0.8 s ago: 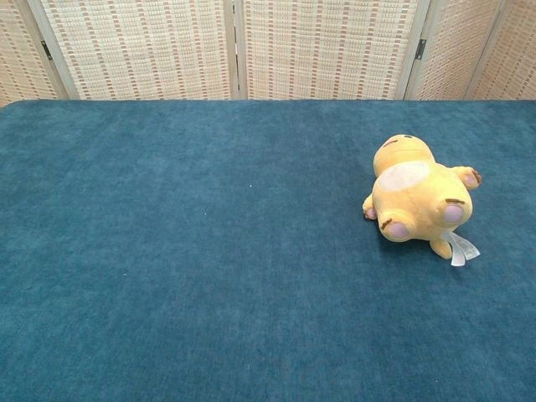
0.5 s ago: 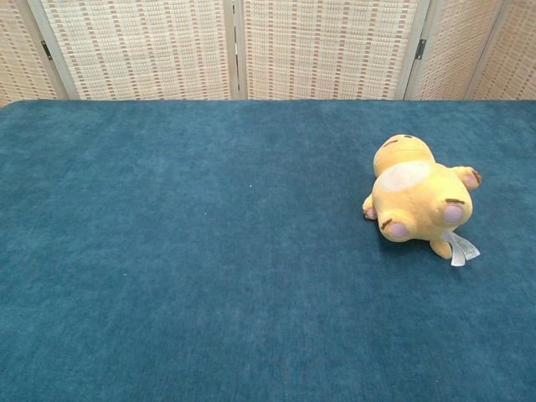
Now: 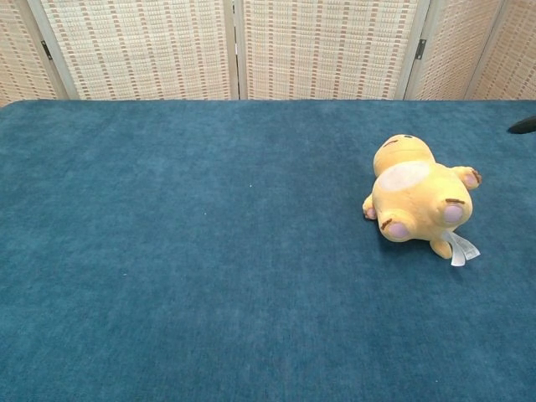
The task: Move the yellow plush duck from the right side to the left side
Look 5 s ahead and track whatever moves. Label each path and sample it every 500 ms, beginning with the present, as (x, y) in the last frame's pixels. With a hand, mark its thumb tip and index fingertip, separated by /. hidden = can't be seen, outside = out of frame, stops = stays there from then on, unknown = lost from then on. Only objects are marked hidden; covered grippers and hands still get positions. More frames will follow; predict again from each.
yellow plush duck: (419, 193) (417, 195) (410, 182) (269, 188) (195, 236) (183, 246) (186, 245) (188, 245) (188, 245) (185, 247) (140, 232)
left robot hand: outside outside outside outside outside outside outside outside (143, 299)/(213, 195) (177, 294)/(233, 224) (138, 267)/(179, 225)
right robot hand: (534, 205)/(508, 130) (458, 230)/(416, 158) (420, 201)/(393, 157) (284, 210)/(249, 158) (206, 254)/(173, 207) (204, 274)/(148, 185) outside outside outside outside outside

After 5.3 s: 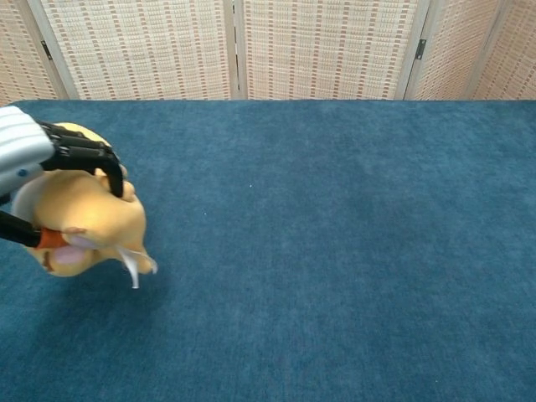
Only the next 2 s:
yellow plush duck: (80, 203) (0, 219) (0, 247) (19, 247) (27, 262)
left robot hand: (75, 240)/(119, 197) (0, 255)/(18, 220) (0, 285)/(39, 208) (0, 240)/(32, 156) outside

